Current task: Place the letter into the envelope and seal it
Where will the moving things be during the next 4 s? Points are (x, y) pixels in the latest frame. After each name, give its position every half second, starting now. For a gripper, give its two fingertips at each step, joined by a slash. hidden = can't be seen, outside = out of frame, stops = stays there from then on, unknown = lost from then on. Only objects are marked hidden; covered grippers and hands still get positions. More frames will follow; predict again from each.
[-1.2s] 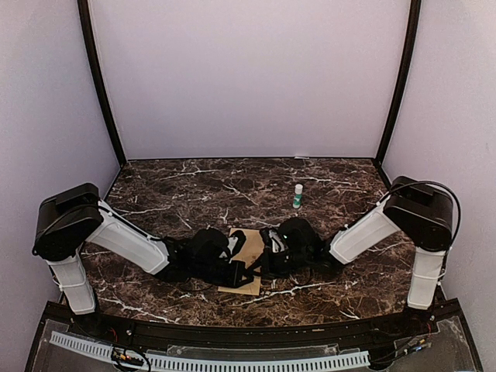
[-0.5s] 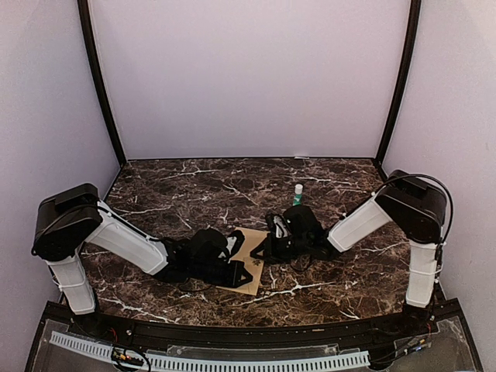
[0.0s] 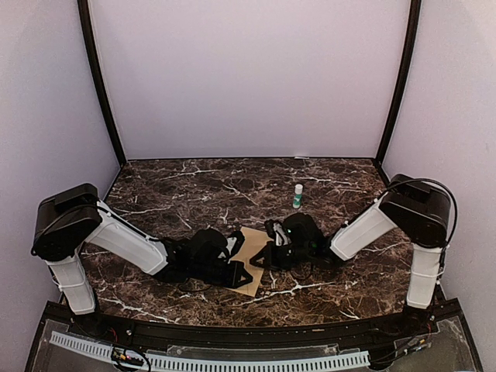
robot's left gripper: (250, 279)/(250, 279) (250, 280)/(250, 280) (249, 280)/(249, 280) (249, 280)/(249, 280) (249, 280)/(249, 280) (246, 257)/(257, 259) (208, 217)/(227, 216) (124, 209)/(140, 198) (92, 211)/(112, 198)
robot's right gripper: (252, 263)/(252, 263) (249, 270)/(249, 270) (255, 262)/(255, 262) (260, 258)/(260, 258) (261, 257)/(261, 257) (261, 231)/(268, 233) (288, 207)/(309, 211) (359, 204)/(382, 213) (387, 196)/(411, 204)

